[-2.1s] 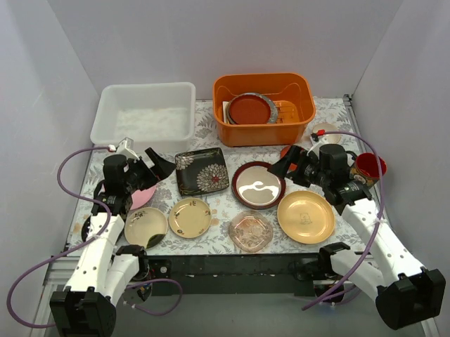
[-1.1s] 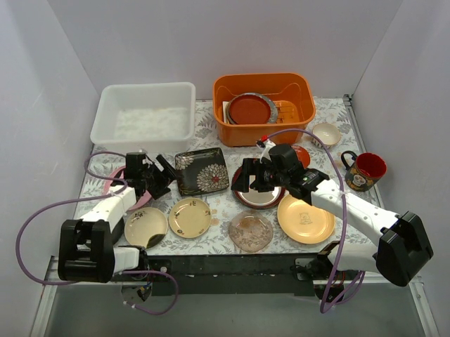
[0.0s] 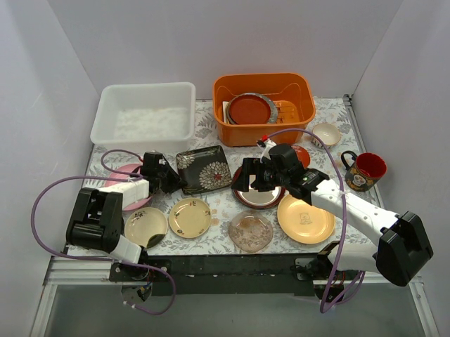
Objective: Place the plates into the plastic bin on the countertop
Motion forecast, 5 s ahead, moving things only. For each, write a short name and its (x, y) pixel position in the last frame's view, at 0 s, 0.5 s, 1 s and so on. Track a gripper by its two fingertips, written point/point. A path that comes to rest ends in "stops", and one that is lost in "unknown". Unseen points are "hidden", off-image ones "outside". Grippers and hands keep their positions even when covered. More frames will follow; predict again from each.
black square floral plate: (204, 170) (204, 169) (201, 171) (199, 176) (199, 175) (199, 170) (204, 174) (207, 176) (207, 177) (208, 179) (205, 180)
robot's right gripper: (232, 186)/(250, 185) (232, 187)/(250, 186) (232, 190)/(249, 190) (226, 194)/(241, 195) (220, 193)/(231, 197) (223, 192)/(235, 197) (222, 188)/(232, 194) (220, 185)/(222, 187) stops

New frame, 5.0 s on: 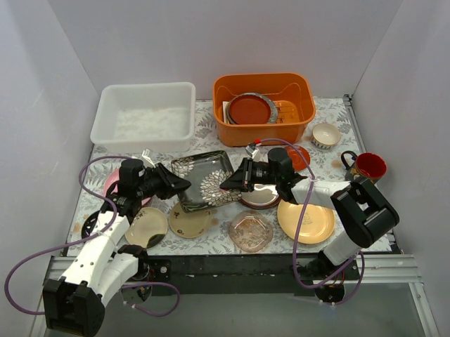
black square floral plate: (205, 180) (205, 180) (205, 179) (203, 164) (192, 131) (175, 124) (159, 117) (151, 114) (152, 113) (150, 120) (149, 122)
robot's left gripper: (188, 185)/(189, 182) (187, 184)/(189, 182) (187, 178)/(189, 177) (185, 169)/(187, 167) (174, 135)/(176, 133) (150, 114)/(151, 111) (140, 123)/(141, 120) (142, 126)/(142, 123) (140, 120)/(140, 118) (139, 129)/(139, 126) (138, 130)/(139, 127)
robot's right gripper: (220, 186)/(221, 186) (220, 184)/(221, 186) (219, 176)/(230, 180) (228, 174)/(241, 175) (235, 174)/(249, 173) (236, 176)/(250, 175) (237, 179)/(251, 178) (237, 181)/(251, 180) (237, 182)/(250, 181) (236, 185)/(249, 185) (235, 188)/(247, 187)

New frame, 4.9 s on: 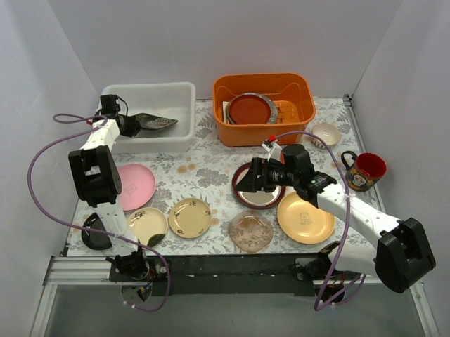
robot's left gripper: (138, 129)/(139, 127) (138, 127)/(140, 118) (138, 132)/(142, 117) (135, 131)/(137, 114) (133, 119)/(135, 101) (136, 107)/(141, 87) (147, 94)/(152, 78) (189, 117)/(199, 107) (224, 168)/(238, 163) (227, 180)/(245, 175) (224, 191)/(241, 186)
robot's right gripper: (235, 187)/(248, 187) (233, 188)/(245, 188) (232, 187)/(244, 186) (232, 187)/(244, 187) (232, 187)/(245, 187) (234, 186)/(246, 186) (238, 186)/(252, 185) (244, 186)/(259, 186) (250, 182)/(266, 183) (257, 184)/(273, 186) (259, 185)/(275, 187)

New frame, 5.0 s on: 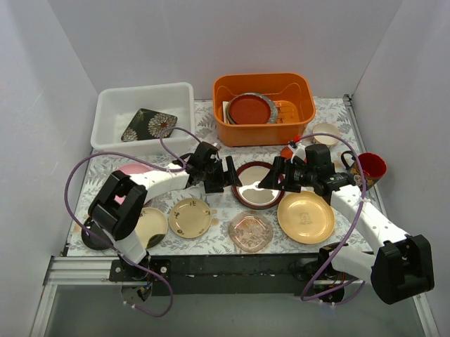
robot's left gripper: (224, 190)/(241, 185) (230, 194)/(244, 189) (236, 193)/(244, 190) (241, 192)/(243, 191) (231, 188)/(233, 187) (228, 187)/(230, 186) (228, 187)/(230, 186) (228, 187)/(230, 186) (228, 185)/(236, 181) (229, 183)/(233, 181) (239, 179)/(246, 177)
robot's right gripper: (259, 185)/(275, 187) (260, 185)/(276, 187) (269, 187)/(285, 190) (270, 186)/(287, 190) (273, 187)/(289, 190) (271, 188)/(283, 191) (273, 189)/(277, 191) (274, 193)/(275, 193) stops

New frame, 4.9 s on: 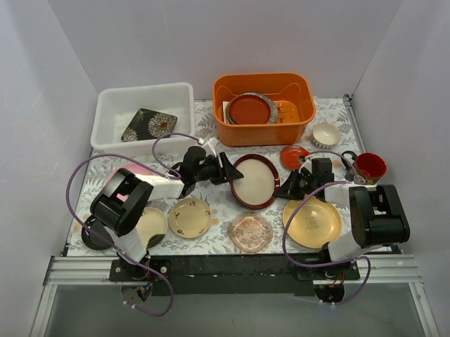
cream plate with dark red rim: (255, 182) (254, 183) (258, 183) (256, 172) (235, 156) (201, 130) (173, 112) (159, 106) (156, 109) (154, 116) (151, 118)
robot's left gripper: (237, 178)/(244, 176) (241, 183)/(244, 182) (245, 182)/(249, 181) (245, 169)/(248, 168) (223, 154)/(226, 153) (184, 125)/(187, 123) (158, 115)/(160, 112) (148, 113)/(150, 109) (147, 114)/(148, 110) (144, 121)/(146, 118) (142, 125)/(144, 121)
robot's right gripper: (274, 193)/(274, 194) (274, 194)/(274, 194) (270, 190)/(281, 193) (271, 176)/(284, 179) (274, 165)/(290, 167) (275, 169)/(290, 171) (276, 171)/(292, 172) (277, 172)/(293, 173) stops

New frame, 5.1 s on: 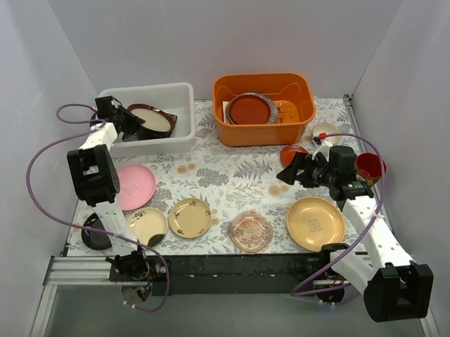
cream plate with dark red rim: (150, 119) (150, 121) (150, 123) (150, 124) (149, 126) stops
robot's left gripper: (142, 125)/(144, 121) (138, 129)/(142, 123) (133, 137)/(138, 126) (133, 137)/(140, 124) (137, 141)/(145, 128) (128, 144)/(138, 129) (121, 131)/(133, 116) (130, 103)/(145, 86) (189, 122)/(205, 111) (230, 158)/(248, 151) (253, 186)/(273, 182)
robot's right gripper: (278, 175)/(295, 177) (277, 175)/(294, 177) (277, 175)/(294, 177) (277, 175)/(294, 177) (277, 177)/(293, 179) (277, 177)/(293, 178) (277, 177)/(293, 179) (277, 174)/(294, 176) (278, 175)/(295, 177) (280, 174)/(297, 176) (287, 167)/(305, 170)

